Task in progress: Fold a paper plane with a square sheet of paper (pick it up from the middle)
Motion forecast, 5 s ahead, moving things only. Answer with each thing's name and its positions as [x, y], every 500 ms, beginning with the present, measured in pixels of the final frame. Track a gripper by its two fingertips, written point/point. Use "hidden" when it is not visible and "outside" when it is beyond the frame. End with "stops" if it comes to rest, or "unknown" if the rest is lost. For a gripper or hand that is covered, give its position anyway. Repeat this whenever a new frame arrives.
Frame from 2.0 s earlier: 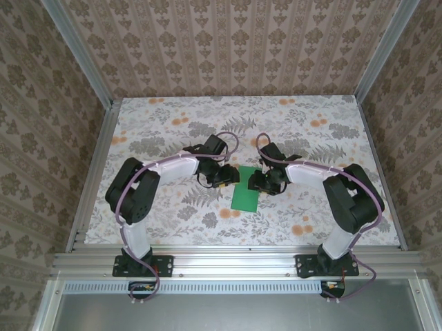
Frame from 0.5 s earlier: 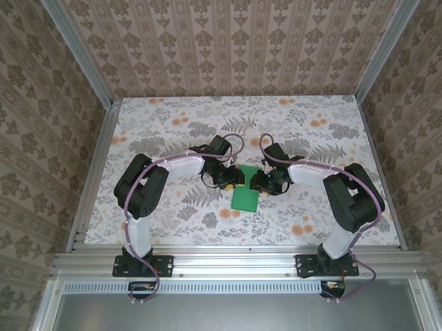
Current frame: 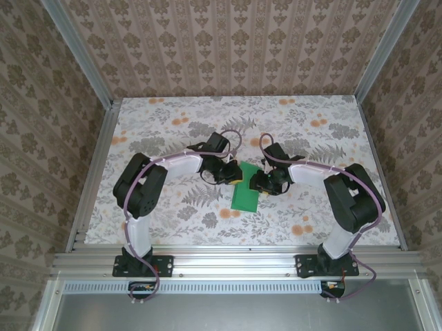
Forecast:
robot's left gripper: [240, 181]/[242, 180] [241, 179]/[242, 178] [242, 179]/[243, 179] [241, 180]/[242, 179] [236, 180]/[242, 177] [205, 178]/[215, 172] [219, 194]/[221, 194] [229, 200]/[230, 199] stops
robot's right gripper: [252, 188]/[260, 191] [245, 197]/[259, 193] [235, 203]/[248, 195] [242, 200]/[248, 196] [244, 198]/[244, 198] [234, 197]/[234, 197] [240, 198]/[240, 198] [240, 198]/[240, 198] [244, 195]/[245, 195] [248, 193]/[250, 193] [248, 191]/[250, 190]

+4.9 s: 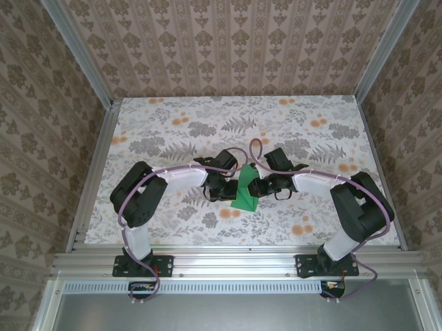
robot's left gripper: [232, 199]/[232, 199] [232, 199]/[232, 199] [232, 199]/[232, 199] [232, 199]/[232, 199] [233, 199]/[233, 199] [233, 199]/[233, 199] [233, 199]/[233, 199] [234, 188]/[238, 188] [242, 182]/[246, 181] [245, 184]/[249, 183] [245, 188]/[248, 187]

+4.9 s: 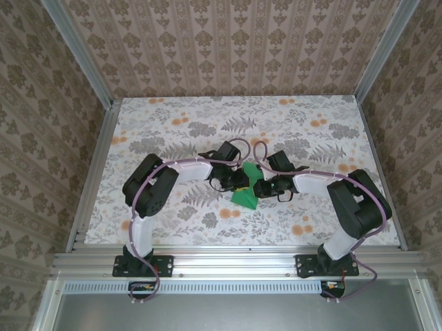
robot's right gripper: [255, 192]/[257, 192] [255, 185]/[262, 185] [249, 199]/[250, 200] [249, 204]/[251, 204] [249, 206]/[251, 207] [251, 211]/[254, 212] [251, 204]/[253, 205] [251, 208]/[254, 209] [246, 197]/[249, 198] [248, 202]/[251, 203] [252, 207]/[255, 208]

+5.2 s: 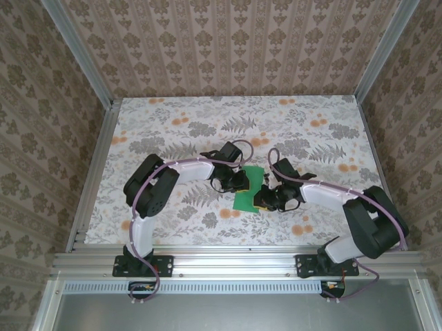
robot's left gripper: [245, 190]/[247, 190] [245, 190]/[247, 190] [245, 190]/[247, 190] [242, 189]/[248, 188] [248, 188]/[252, 187] [246, 195]/[250, 194] [244, 193]/[248, 192] [240, 188]/[244, 187] [231, 180]/[235, 178] [235, 176]/[238, 175] [241, 190]/[243, 190]

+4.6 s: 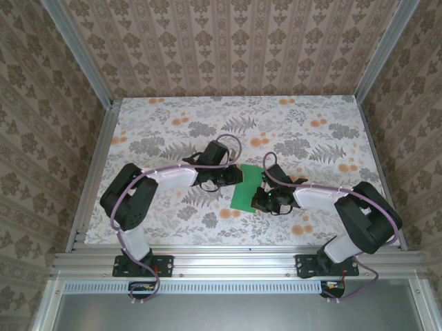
green paper sheet: [247, 188] [247, 189] [247, 189] [247, 190] [248, 190] [248, 190] [248, 190] [248, 190] [251, 187] [255, 184] [256, 183]
robot's left gripper: [238, 180]/[241, 179] [241, 190]/[243, 190] [240, 190]/[242, 190] [241, 191]/[242, 191] [241, 191]/[242, 191] [241, 192]/[243, 191] [241, 192]/[243, 192] [241, 192]/[243, 192] [241, 192]/[243, 191] [240, 189]/[242, 189] [213, 168]/[220, 166]
robot's right gripper: [252, 206]/[253, 207] [247, 200]/[248, 201] [243, 203]/[244, 203] [247, 209]/[249, 210] [250, 211]/[253, 213] [258, 203]/[265, 207] [253, 199]/[259, 202] [251, 195]/[255, 197] [251, 195]/[255, 198] [252, 195]/[252, 195] [272, 170]/[272, 170]

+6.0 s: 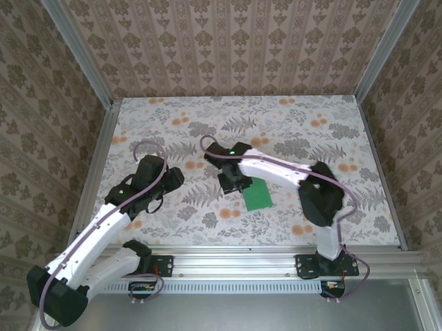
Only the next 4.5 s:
robot's left gripper: [166, 180]/[178, 174] [227, 184]/[234, 183] [243, 178]/[248, 178] [241, 183]/[246, 182] [240, 182]/[246, 181] [245, 202]/[258, 213] [248, 199]/[258, 212] [251, 202]/[254, 207] [253, 201]/[254, 203] [252, 201]/[252, 202]
robot's right gripper: [231, 189]/[241, 186] [265, 183]/[272, 186] [263, 185]/[269, 189] [261, 183]/[265, 186] [263, 192]/[263, 192] [264, 191]/[264, 192] [263, 190]/[263, 190] [263, 191]/[264, 191] [264, 192]/[265, 192] [264, 187]/[268, 191]

